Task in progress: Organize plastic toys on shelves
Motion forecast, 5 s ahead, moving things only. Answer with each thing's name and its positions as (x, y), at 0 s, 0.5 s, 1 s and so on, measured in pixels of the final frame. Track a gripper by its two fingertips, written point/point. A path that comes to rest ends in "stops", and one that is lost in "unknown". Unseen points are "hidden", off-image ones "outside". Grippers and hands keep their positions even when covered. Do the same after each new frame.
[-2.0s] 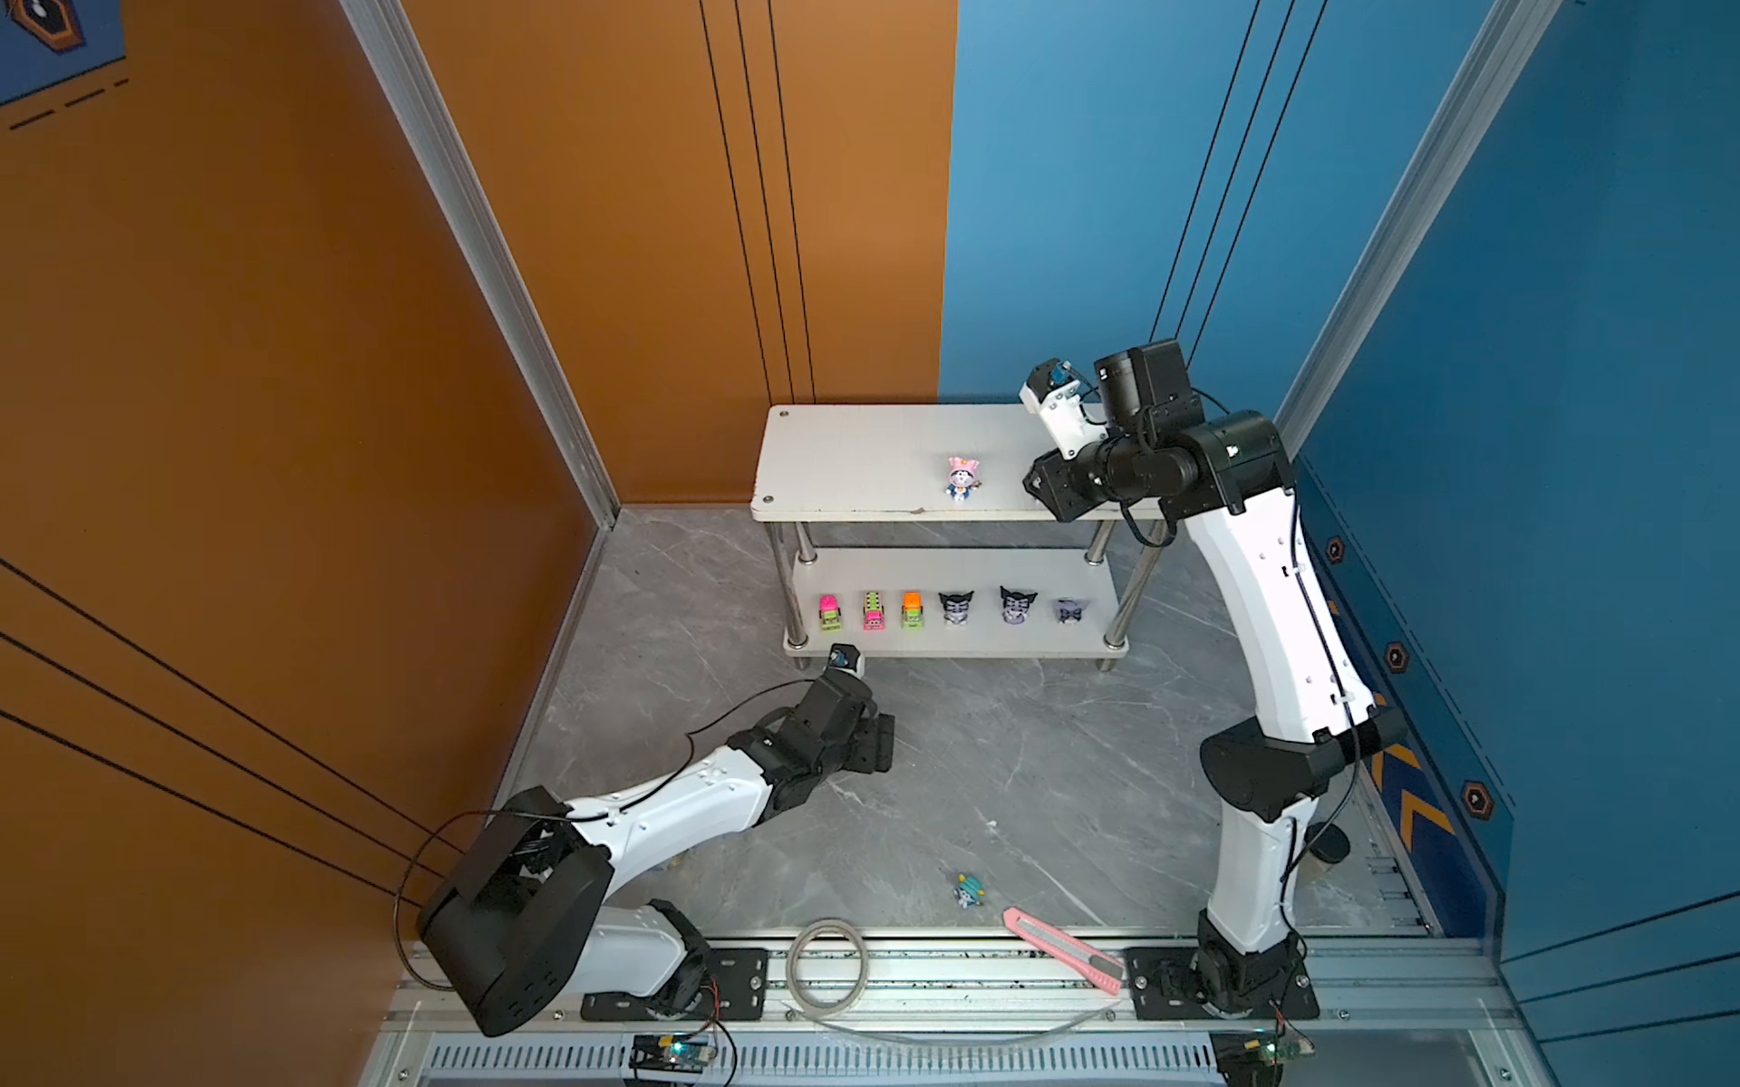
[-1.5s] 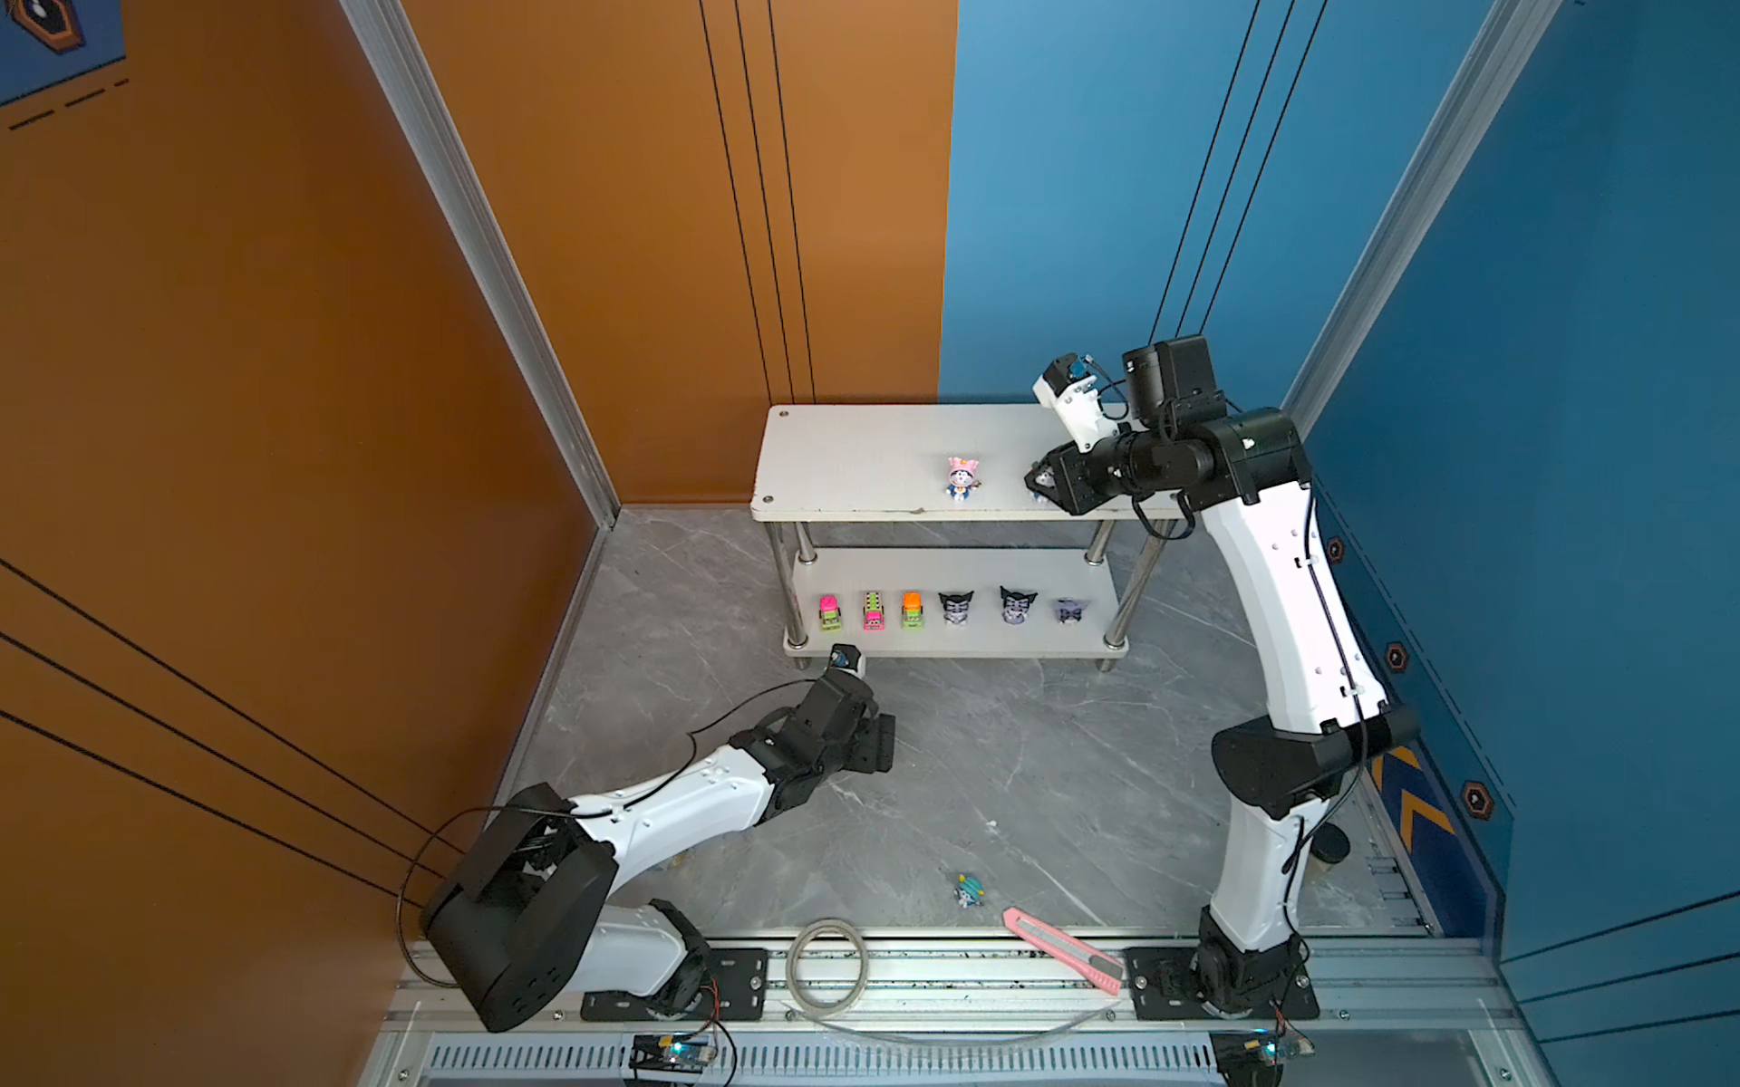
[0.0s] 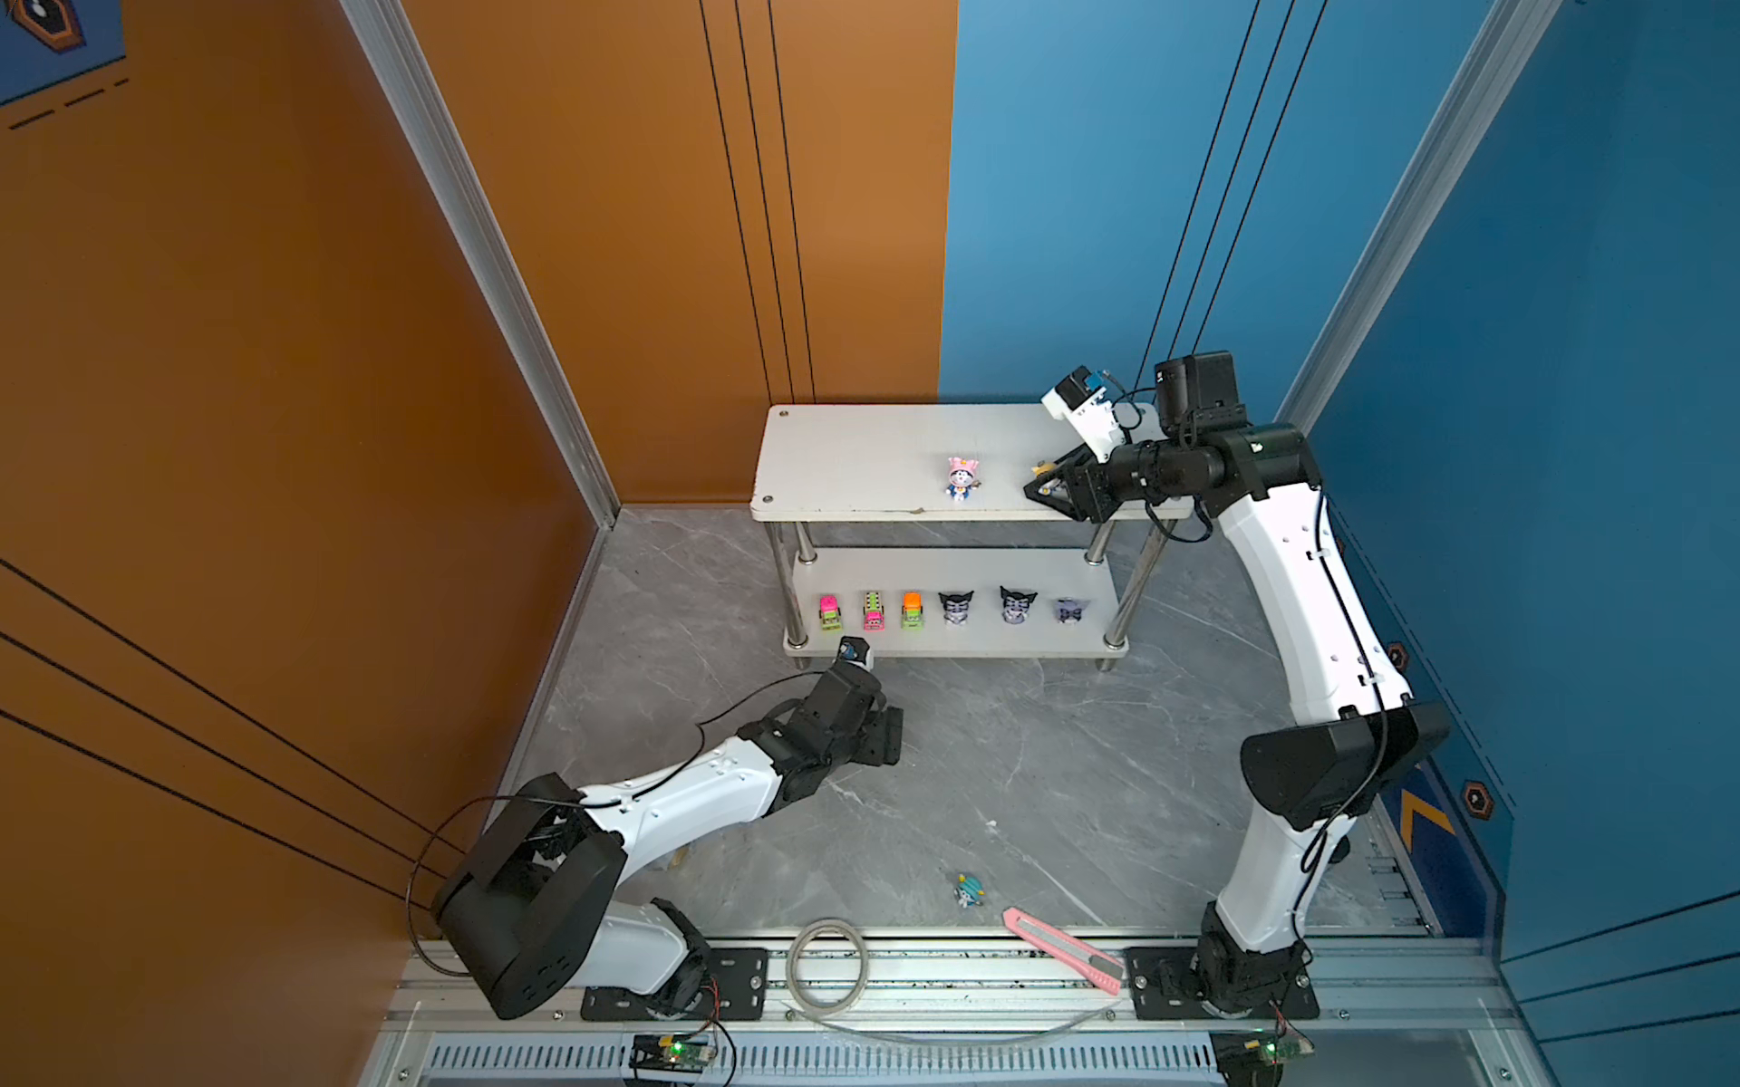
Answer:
robot's left gripper: (847, 713)/(901, 722) (848, 714)/(903, 723) (851, 710)/(906, 720) (852, 709)/(907, 719) (851, 703)/(906, 714) (822, 702)/(879, 712) (792, 756)/(849, 769) stops
robot's right gripper: (1027, 492)/(1043, 477) (1028, 491)/(1041, 477) (1018, 500)/(1040, 473) (1013, 494)/(1041, 464) (1024, 456)/(1062, 429) (1097, 543)/(1146, 513) (1006, 880)/(1041, 826) (954, 910)/(988, 864) (953, 918)/(978, 885) (948, 915)/(972, 884) (921, 868)/(932, 849)

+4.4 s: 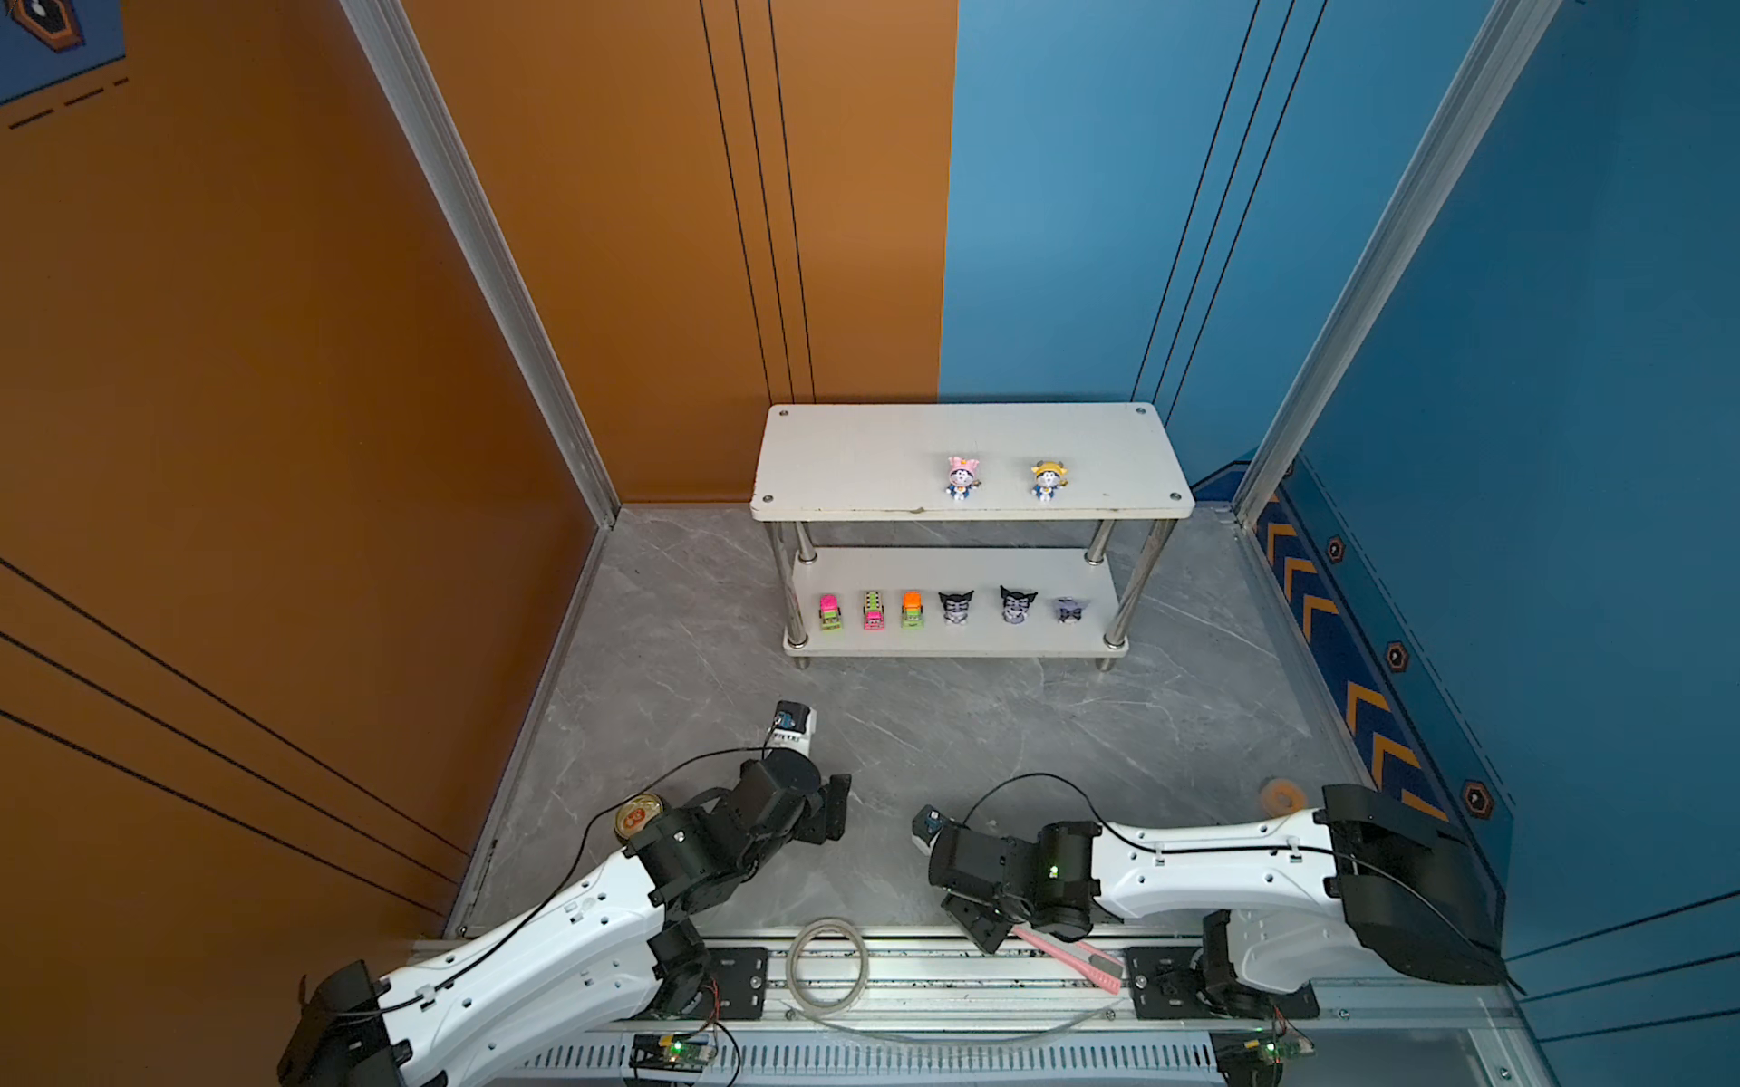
robot's left gripper: (791, 770)/(849, 782) (792, 768)/(849, 780) (793, 764)/(851, 777) (801, 751)/(858, 764) (815, 748)/(871, 761) (808, 734)/(865, 743) (790, 727)/(847, 731) (775, 742)/(832, 744) (773, 743)/(830, 745) (787, 755)/(843, 760) (884, 741)/(936, 770)
robot's right gripper: (952, 917)/(975, 887) (933, 888)/(945, 871) (885, 755)/(893, 732) (876, 594)/(884, 573) (849, 534)/(857, 514) (871, 609)/(878, 590) (912, 804)/(918, 787) (897, 826)/(903, 811) (896, 830)/(913, 796) (893, 820)/(912, 792) (989, 776)/(1006, 768)

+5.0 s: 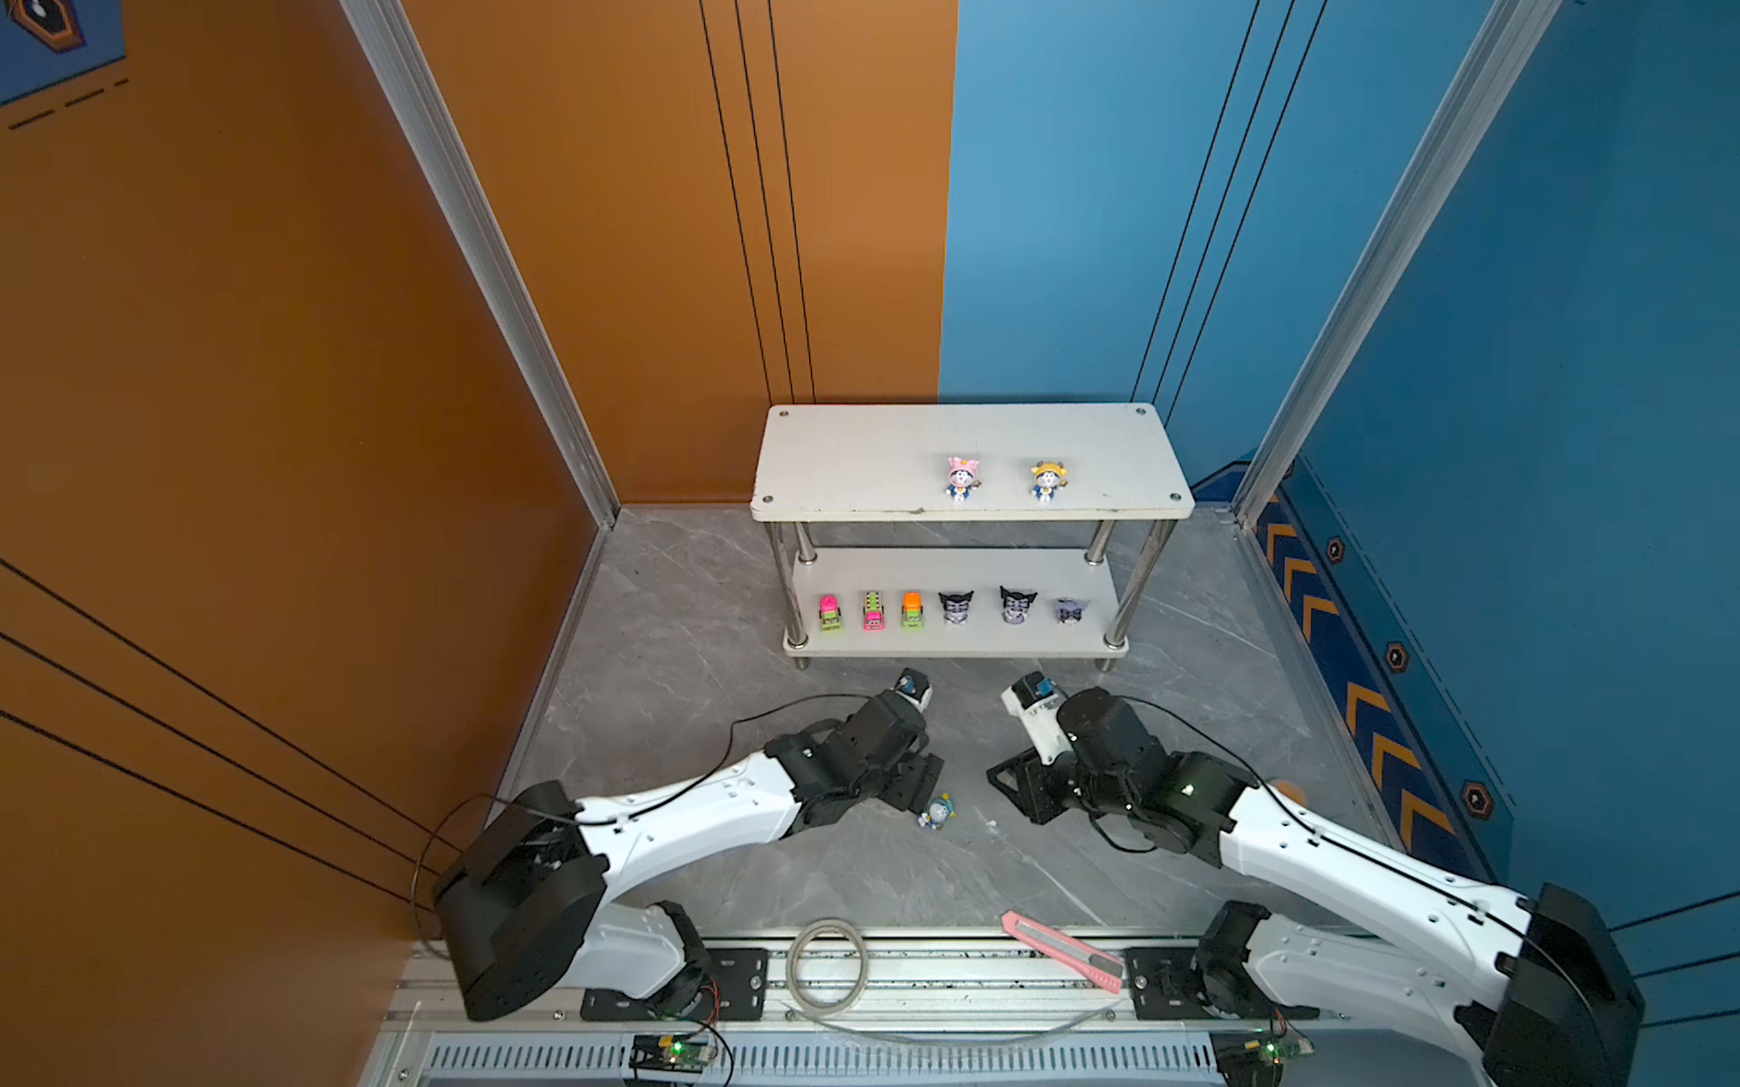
small teal figurine: (935, 813) hidden hidden hidden hidden (891, 604) (878, 500) hidden hidden hidden hidden
robot's left gripper: (884, 741)/(936, 770) (924, 772)/(967, 812) (925, 787)/(952, 812) (927, 797)/(944, 812) (921, 759)/(939, 770) (870, 603)/(893, 610) (868, 469)/(894, 472) (864, 434)/(888, 436) (840, 438)/(862, 437) (840, 448)/(863, 447) (836, 452)/(866, 449)
robot's right gripper: (989, 776)/(1006, 768) (1054, 767)/(1074, 764) (1052, 773)/(1073, 771) (1053, 773)/(1073, 771) (1053, 772)/(1074, 770) (1041, 773)/(1063, 771) (1017, 786)/(1037, 785) (1004, 777)/(1023, 774) stops

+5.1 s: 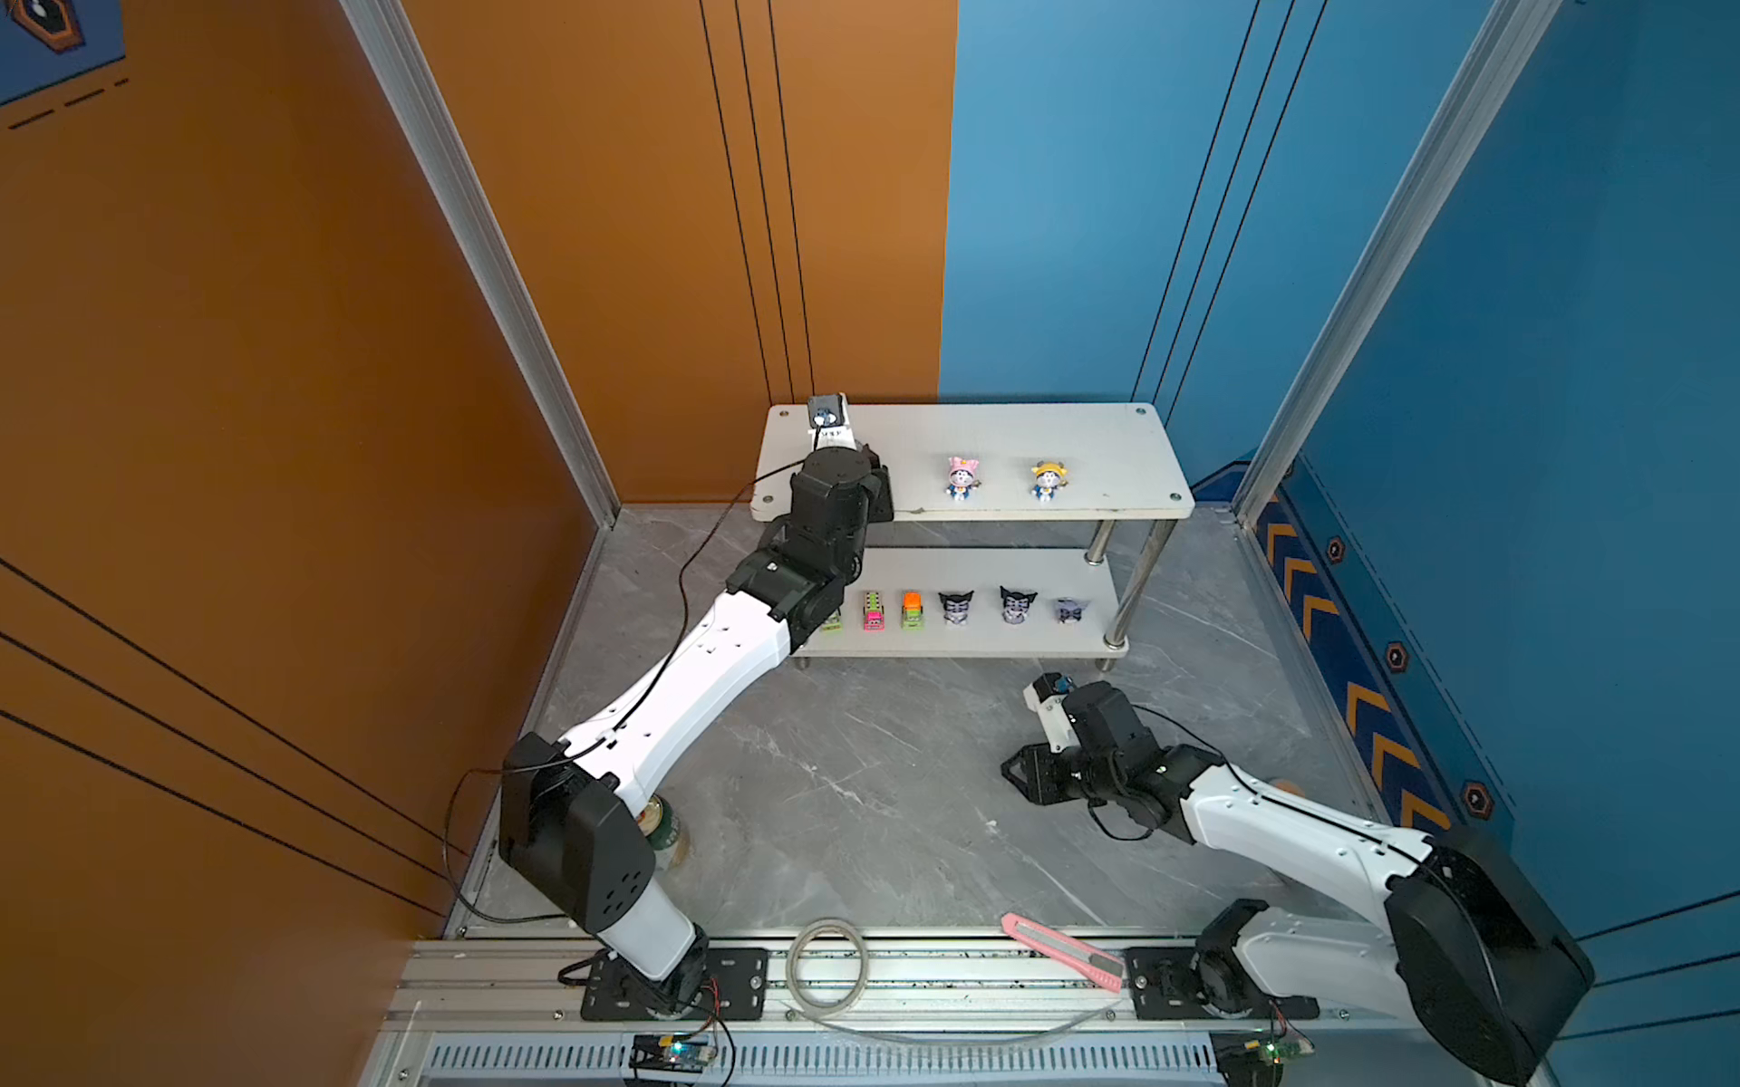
small teal figurine: hidden hidden hidden hidden hidden hidden hidden (812, 611) (820, 663) stops
robot's left gripper: (836, 452)/(866, 449) (819, 450)/(870, 446) (816, 431)/(876, 427) (829, 451)/(871, 449) (837, 447)/(853, 446) (824, 450)/(840, 449) (791, 506)/(806, 505) (807, 637)/(819, 640) (808, 664)/(819, 669) stops
robot's right gripper: (1003, 771)/(1021, 768) (1002, 771)/(1021, 768) (1000, 774)/(1018, 771) (1004, 773)/(1022, 771) (1006, 773)/(1024, 770) (1006, 771)/(1024, 769) (984, 753)/(1004, 745) (882, 709)/(907, 684) (819, 684)/(845, 663) (808, 657)/(834, 647) (808, 658)/(828, 654)

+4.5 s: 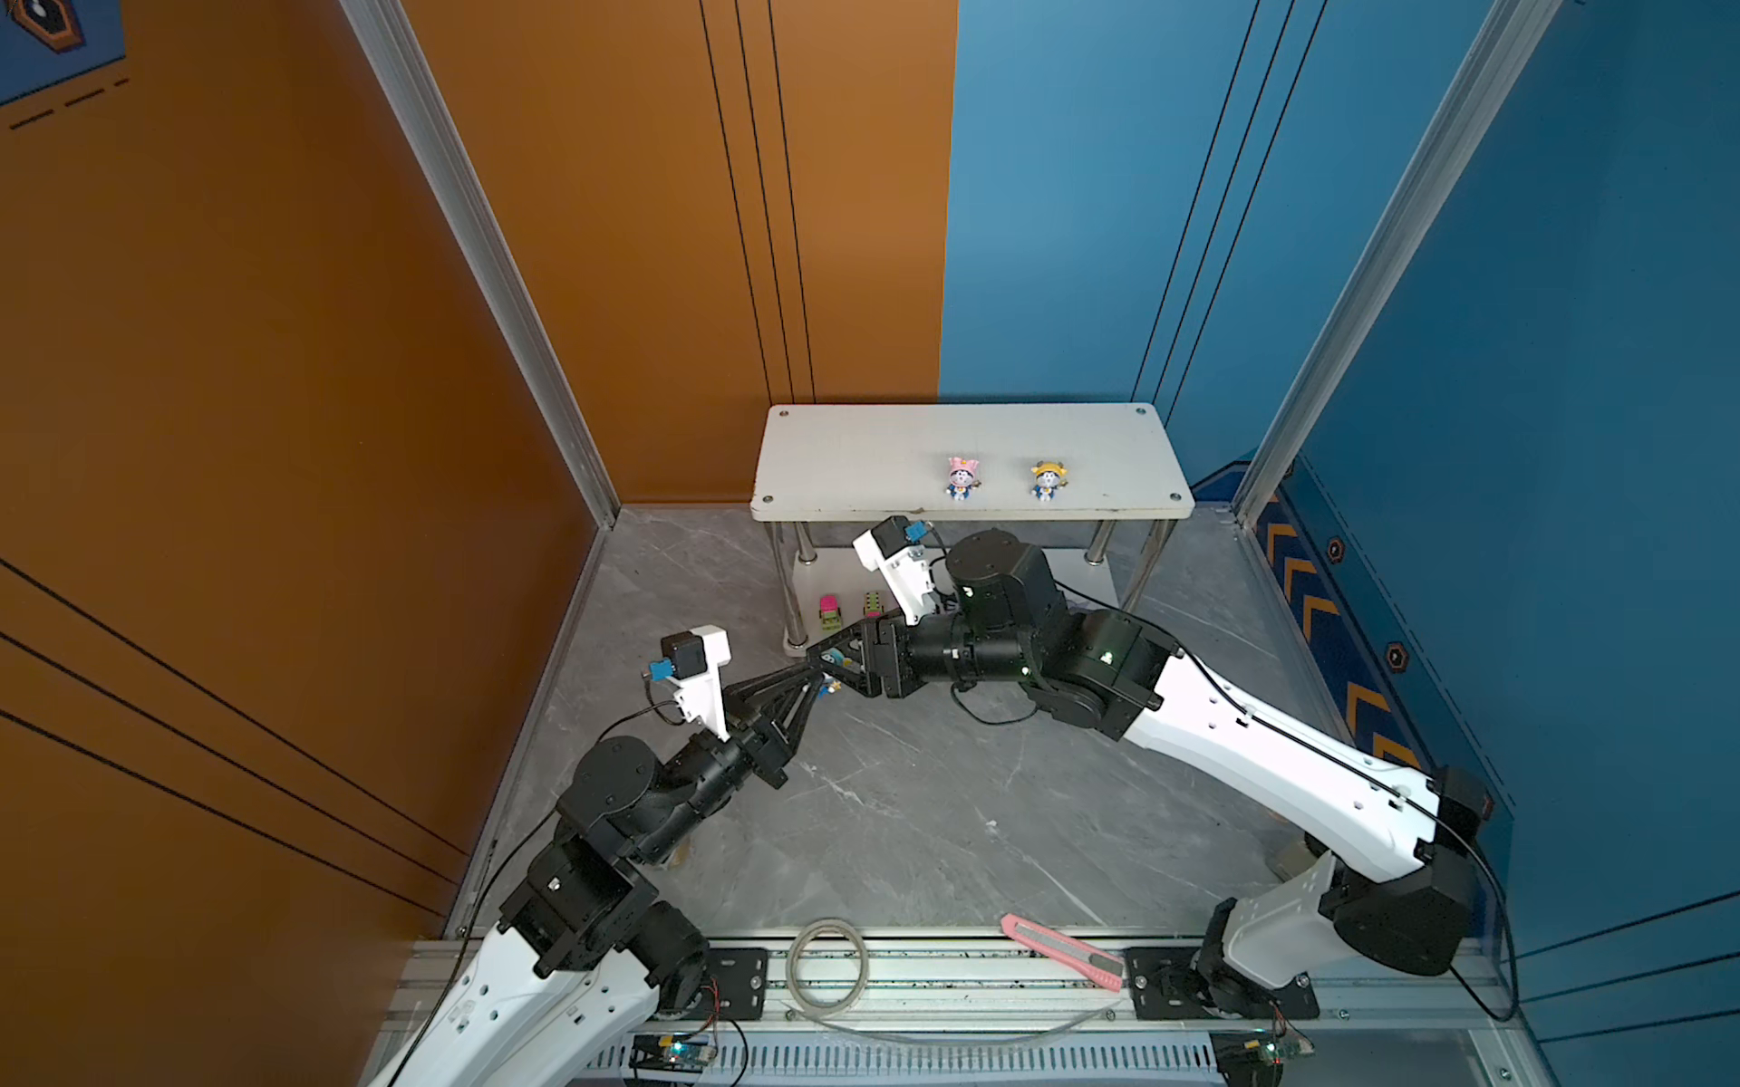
small teal figurine: (824, 674) (823, 674) (822, 674) (839, 725) (865, 802) hidden hidden hidden hidden hidden (1006, 876)
robot's left gripper: (813, 669)/(824, 674) (810, 668)/(820, 673) (803, 665)/(813, 669) (824, 682)/(830, 684) (855, 739)/(861, 740) (778, 752)/(808, 743) (755, 750)/(799, 732) (763, 746)/(808, 728) (776, 750)/(822, 736) (790, 751)/(838, 741) (800, 747)/(847, 740)
robot's right gripper: (808, 657)/(834, 647) (808, 658)/(828, 654) (812, 654)/(822, 652) (836, 674)/(840, 673) (925, 780)/(934, 779) (868, 840)/(892, 807) (861, 832)/(893, 788) (862, 805)/(884, 779) (866, 796)/(879, 780) (925, 852)/(941, 838) (1000, 889)/(1016, 872)

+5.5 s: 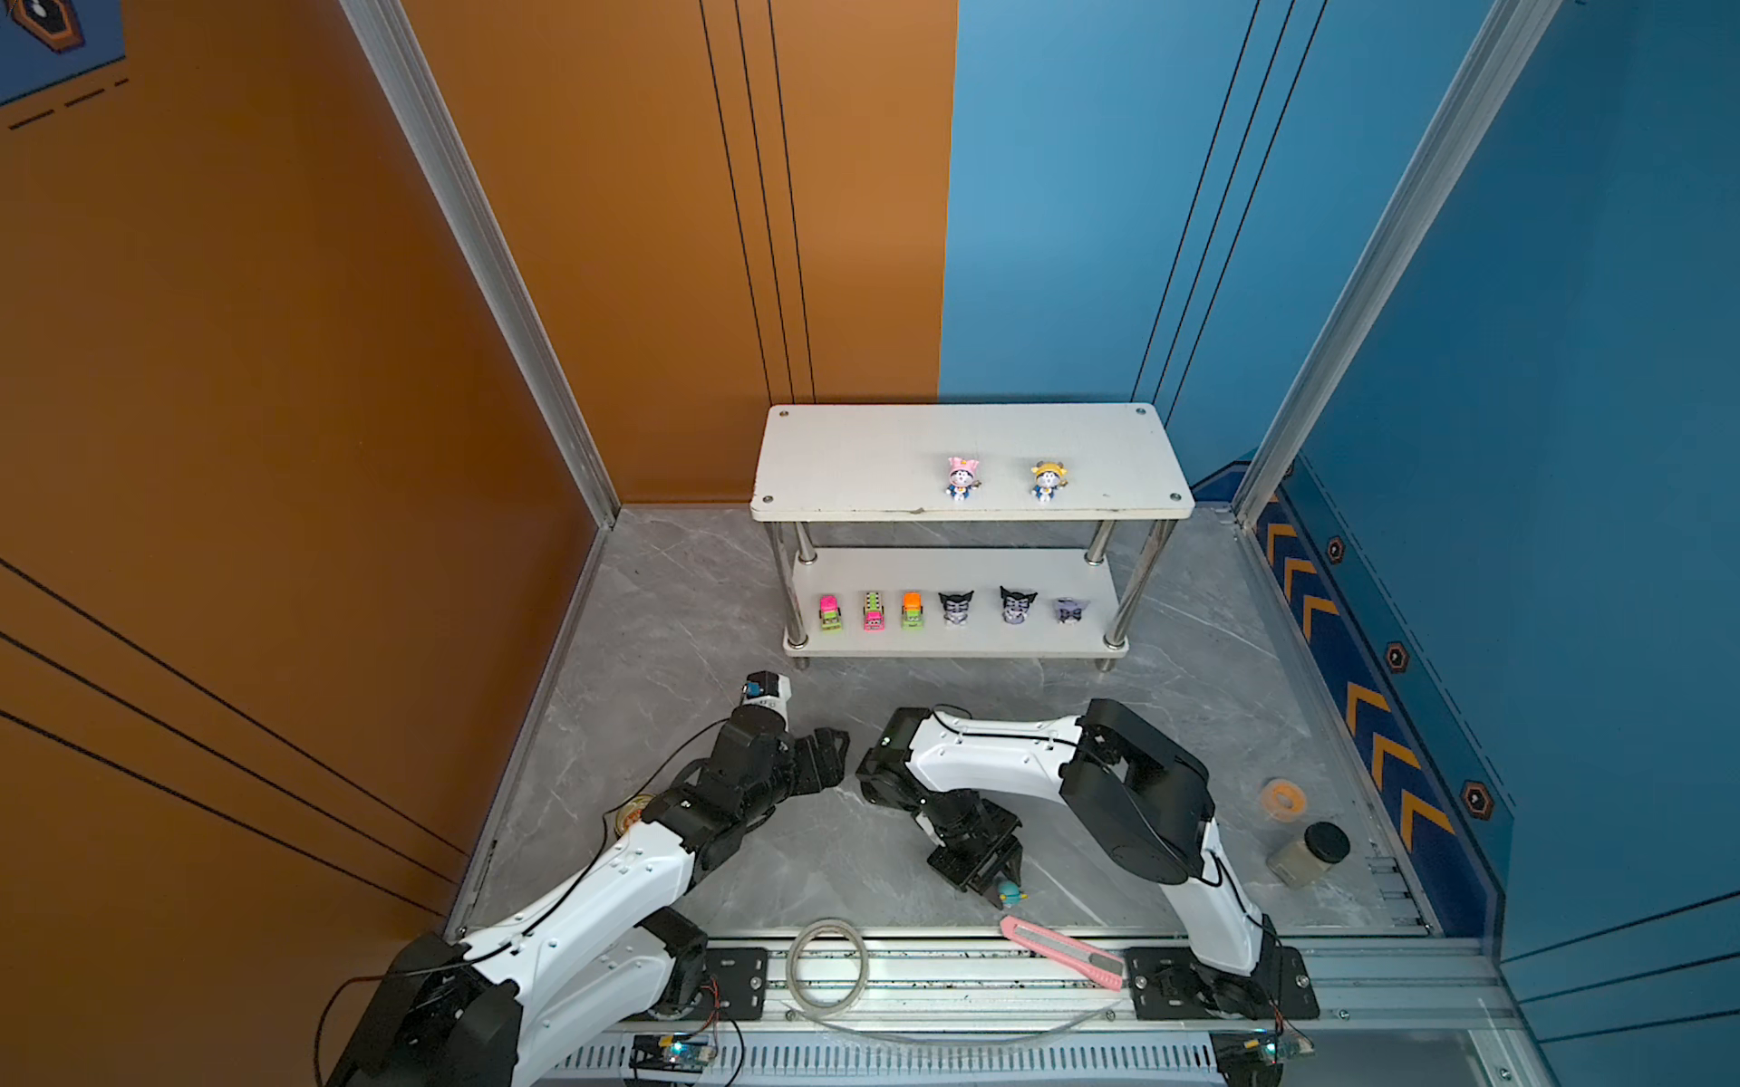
small teal figurine: (1009, 891) (992, 873) (982, 867) (981, 868) (980, 872) (979, 877) hidden (878, 582) hidden (856, 500) (873, 476)
robot's right gripper: (1001, 904)/(1016, 887) (977, 882)/(1001, 853) (972, 866)/(1002, 837) (961, 858)/(986, 844) (958, 861)/(983, 848) (969, 864)/(984, 856) (922, 774)/(937, 765) (873, 583)/(890, 568) (846, 515)/(860, 499) (852, 493)/(866, 478) (861, 475)/(873, 460)

